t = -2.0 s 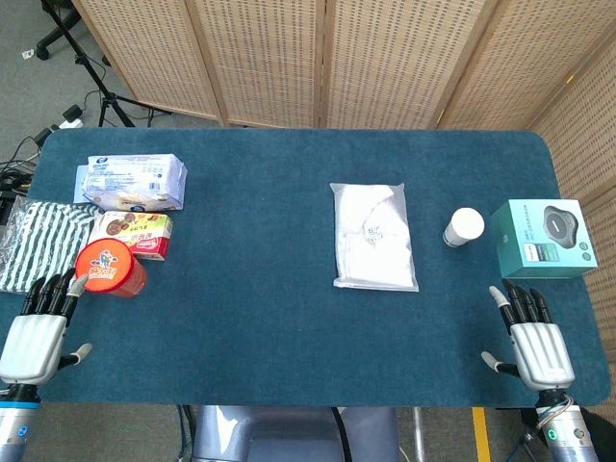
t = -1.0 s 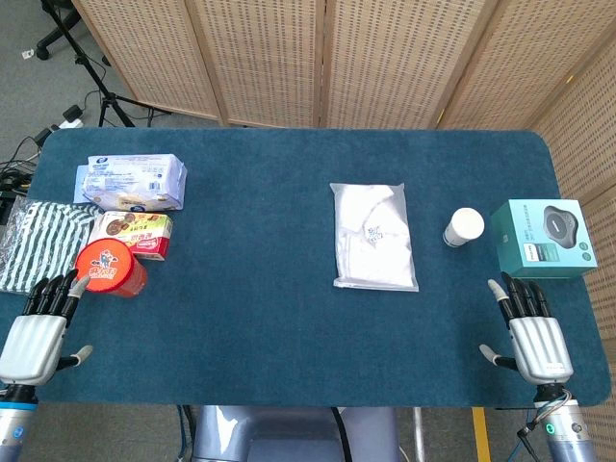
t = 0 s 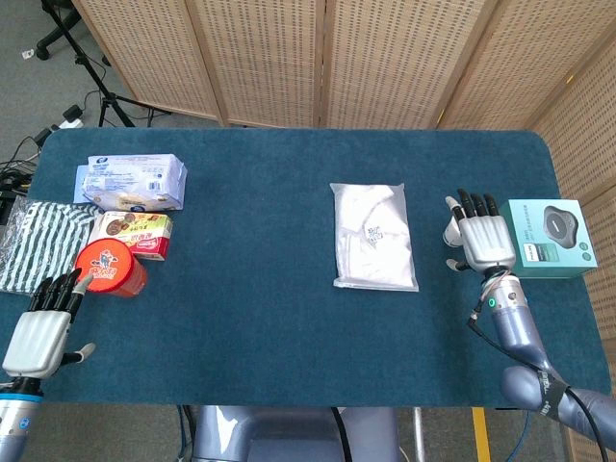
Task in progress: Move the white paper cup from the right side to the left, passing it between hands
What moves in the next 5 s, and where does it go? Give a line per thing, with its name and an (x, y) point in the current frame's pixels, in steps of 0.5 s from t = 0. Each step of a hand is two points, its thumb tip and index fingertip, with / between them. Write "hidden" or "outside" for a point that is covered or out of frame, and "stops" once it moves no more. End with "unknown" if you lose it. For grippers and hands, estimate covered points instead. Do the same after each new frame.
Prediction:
white paper cup: (464, 227) (464, 227) (464, 227) (464, 227) (464, 227) (462, 229) (459, 228) (440, 220) (385, 219) (321, 241) (301, 254)
left robot hand: (93, 346)/(91, 275) (96, 347)/(95, 277) (99, 348)/(99, 279) (101, 350)/(103, 281) (103, 351)/(106, 283) (103, 352)/(108, 283) (104, 352)/(108, 284) (102, 352)/(106, 283) (100, 352)/(102, 283) (96, 352)/(96, 282) (96, 352)/(96, 282)
right robot hand: (449, 262)/(448, 198) (457, 251)/(456, 196) (464, 249)/(466, 198) (467, 249)/(469, 200) (469, 249)/(470, 201) (468, 249)/(471, 205) (466, 248)/(467, 204) (447, 241)/(443, 195) (394, 242)/(385, 194) (331, 263)/(320, 215) (311, 274)/(300, 227)

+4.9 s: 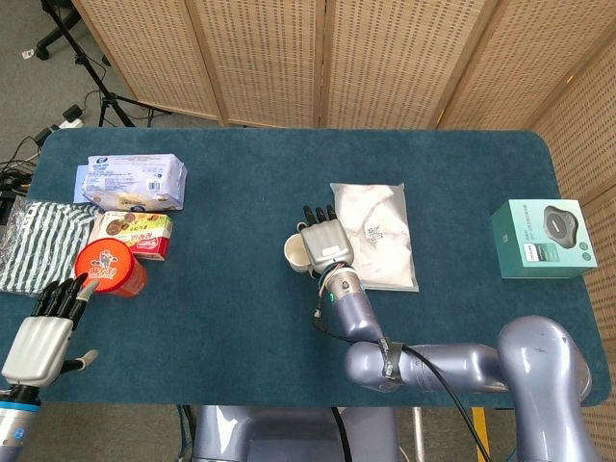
white paper cup: (301, 252) (299, 260) (298, 266) stops
left robot hand: (96, 352)/(96, 282) (96, 351)/(96, 282) (95, 351)/(95, 282) (96, 351)/(96, 282) (103, 354)/(107, 284) (120, 360)/(128, 292) (153, 342)/(170, 272) (194, 314)/(218, 247) (238, 300)/(263, 238) (263, 295)/(285, 237) (280, 293)/(298, 236)
right robot hand: (312, 273)/(300, 226) (308, 278)/(301, 233) (310, 286)/(304, 236) (342, 270)/(337, 212) (417, 269)/(415, 204) (498, 317)/(510, 252) (510, 326)/(533, 263) (520, 331)/(548, 267) (517, 333)/(545, 269) stops

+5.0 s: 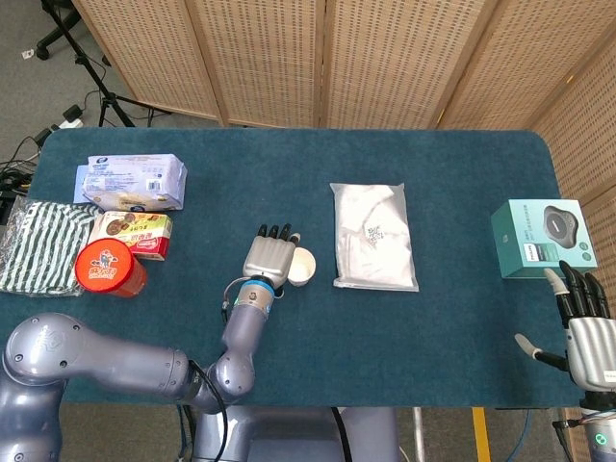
white paper cup: (298, 267) (298, 267) (298, 267) (297, 267) (286, 258) (249, 232) (199, 224) (164, 222) (166, 222) (170, 222) (175, 231)
left robot hand: (280, 293)/(298, 236) (286, 292)/(302, 238) (292, 291)/(306, 241) (290, 290)/(302, 241) (280, 281)/(290, 231) (242, 257)/(249, 204) (194, 247)/(194, 197) (158, 243)/(156, 195) (162, 246)/(161, 198) (166, 246)/(165, 198) (169, 252)/(166, 202)

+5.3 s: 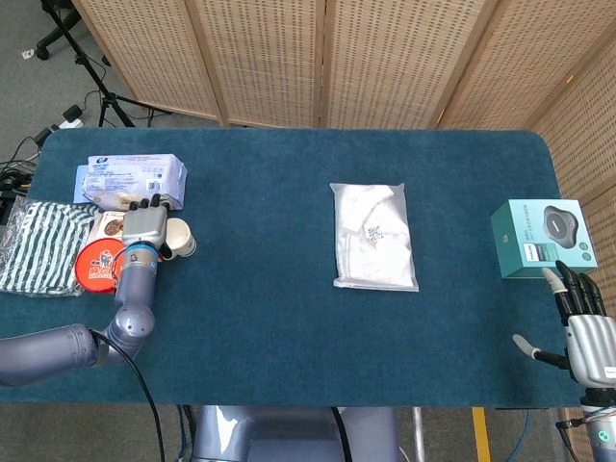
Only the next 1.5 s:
left robot hand: (170, 256)/(167, 204) (177, 251)/(175, 193) (168, 259)/(178, 186) (113, 336)/(119, 269)

